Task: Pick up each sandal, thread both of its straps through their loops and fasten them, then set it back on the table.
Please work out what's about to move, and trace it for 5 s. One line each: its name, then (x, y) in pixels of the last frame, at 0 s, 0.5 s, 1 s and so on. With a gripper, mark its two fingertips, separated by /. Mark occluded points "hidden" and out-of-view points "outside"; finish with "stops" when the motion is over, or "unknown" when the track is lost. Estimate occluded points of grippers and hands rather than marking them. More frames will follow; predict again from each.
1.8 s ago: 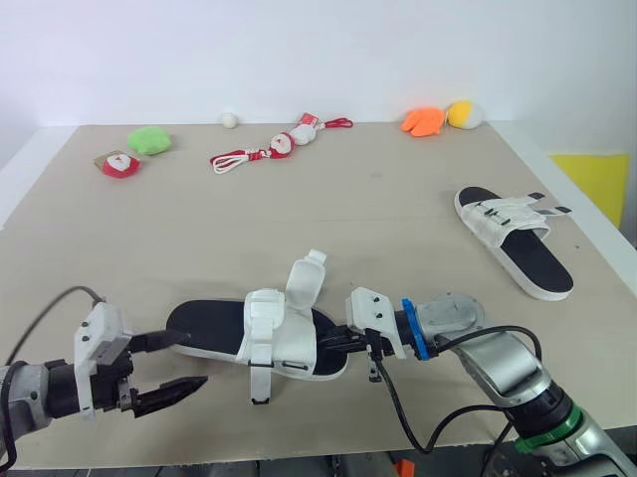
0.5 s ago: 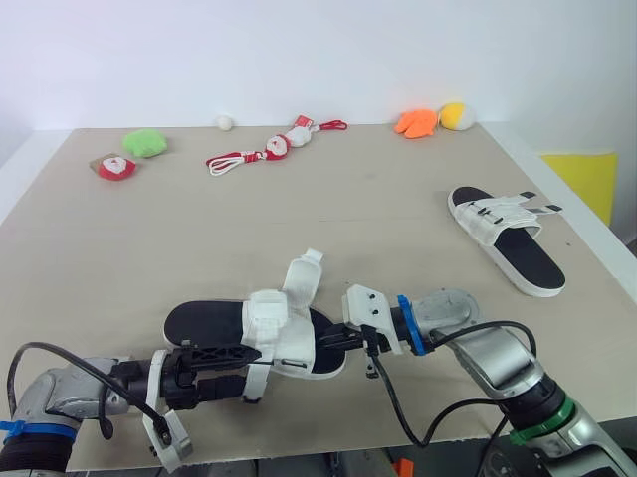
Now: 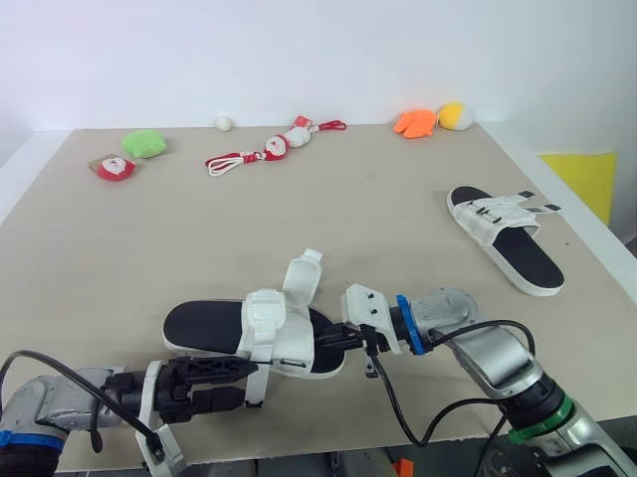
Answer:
left gripper: (249, 397)/(259, 367) (263, 402)/(272, 378) (278, 416)/(285, 405) (284, 430)/(293, 416) (284, 447)/(293, 427) (284, 440)/(290, 427) (285, 391)/(290, 382) (283, 331)/(287, 325) (278, 255)/(282, 249) (267, 258)/(270, 252) (270, 260)/(273, 255)

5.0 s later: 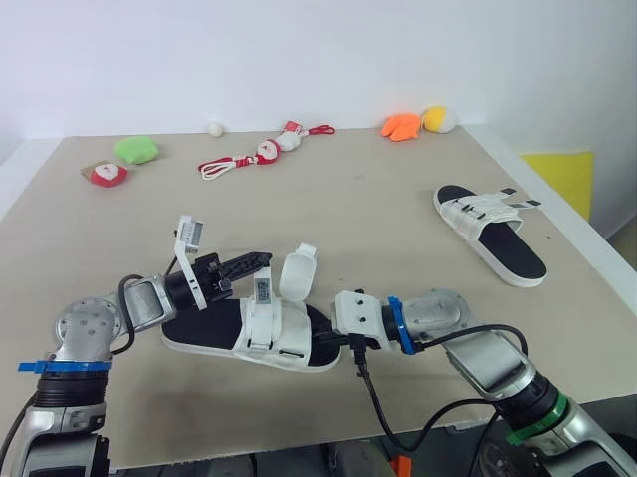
left gripper: (270, 260)/(273, 255) (269, 276)/(272, 271) (267, 289)/(270, 284) (265, 290)/(269, 285) (271, 265)/(276, 261) (286, 266)/(294, 249) (297, 265)/(312, 240) (299, 268)/(314, 241) (296, 277)/(308, 250) (296, 278)/(308, 249) (315, 270)/(324, 238)

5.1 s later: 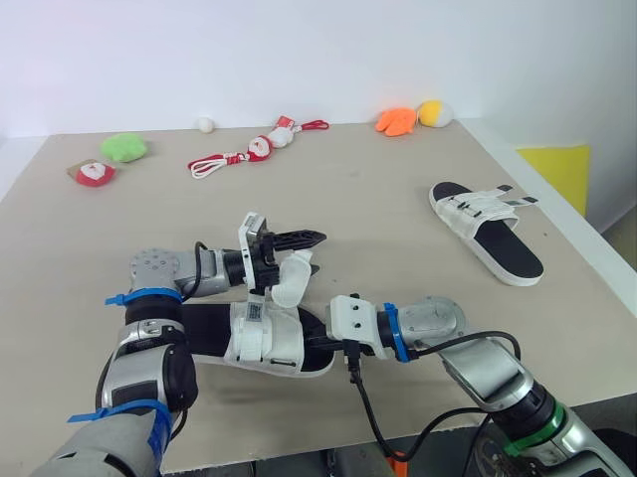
left gripper: (320, 268)/(327, 236) (318, 253)/(326, 222) (318, 248)/(325, 225) (310, 235)/(315, 226) (299, 260)/(303, 254) (299, 350)/(303, 344) (291, 364)/(302, 338) (266, 379)/(270, 313) (244, 312)/(256, 349) (233, 380)/(237, 441) (268, 401)/(275, 457)

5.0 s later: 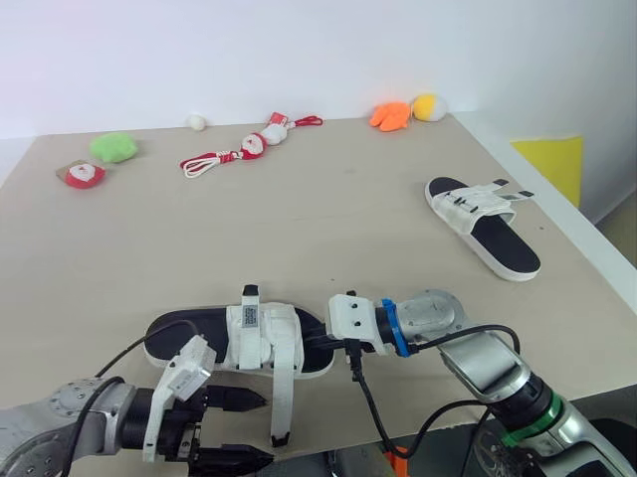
white sandal with black footbed: (241, 340) (244, 340) (245, 338) (255, 321) (256, 310) (265, 294) (272, 289) (274, 290) (253, 316) (256, 311) (255, 311)
left gripper: (268, 401)/(275, 457) (294, 386)/(305, 420) (294, 399)/(298, 401) (307, 333)/(311, 335) (294, 288)/(298, 290) (290, 289)/(293, 291) (298, 279)/(301, 281) (308, 279)/(312, 281) (311, 273)/(315, 275) (306, 267)/(310, 269) (301, 288)/(304, 291)
right gripper: (301, 340)/(301, 347) (303, 341)/(303, 348) (303, 339)/(303, 346) (303, 333)/(303, 341) (298, 326)/(298, 336) (303, 305)/(303, 332) (308, 297)/(308, 327) (313, 305)/(310, 325) (301, 324)/(300, 336) stops

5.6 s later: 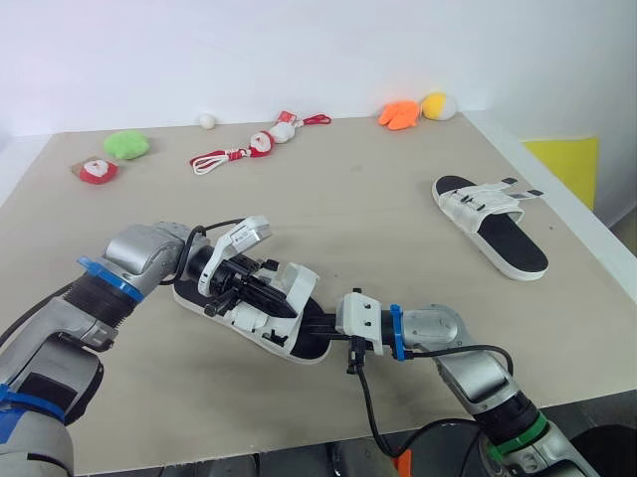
left gripper: (295, 313)/(298, 316) (292, 311)/(295, 314) (295, 306)/(298, 309) (290, 315)/(293, 318) (290, 311)/(293, 314) (291, 309)/(294, 311) (291, 308)/(294, 310) (289, 307)/(292, 309) (286, 313)/(289, 315) (284, 321)/(287, 324) (281, 317)/(284, 320)

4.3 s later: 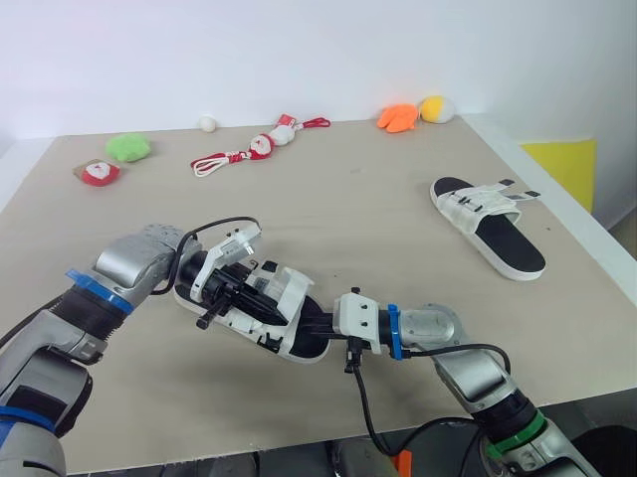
left gripper: (286, 321)/(289, 324) (282, 320)/(285, 323) (280, 312)/(283, 315) (276, 326)/(279, 329) (278, 327)/(281, 330) (283, 318)/(286, 321) (284, 312)/(287, 315) (276, 336)/(278, 339) (280, 328)/(281, 332) (285, 294)/(294, 319) (294, 305)/(297, 308)

